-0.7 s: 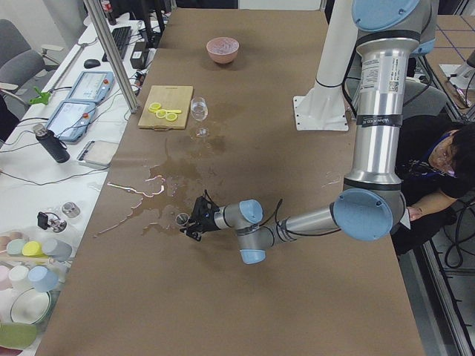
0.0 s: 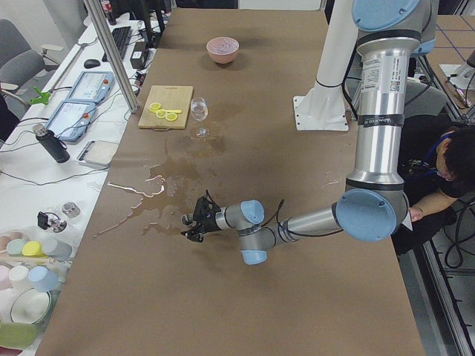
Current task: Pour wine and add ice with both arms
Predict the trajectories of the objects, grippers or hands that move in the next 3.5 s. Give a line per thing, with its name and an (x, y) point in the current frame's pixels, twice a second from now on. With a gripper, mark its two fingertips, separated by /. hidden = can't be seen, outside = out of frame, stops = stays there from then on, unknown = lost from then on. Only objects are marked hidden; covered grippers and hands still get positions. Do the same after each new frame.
robot's left gripper: (183, 233)/(186, 222) (190, 234)/(196, 214) (193, 231)/(200, 210) (178, 227)/(184, 204) (155, 218)/(161, 194) (149, 230)/(156, 204) (161, 247)/(167, 220) (175, 257)/(180, 230)
robot's right gripper: (196, 1)/outside outside outside outside outside outside outside outside

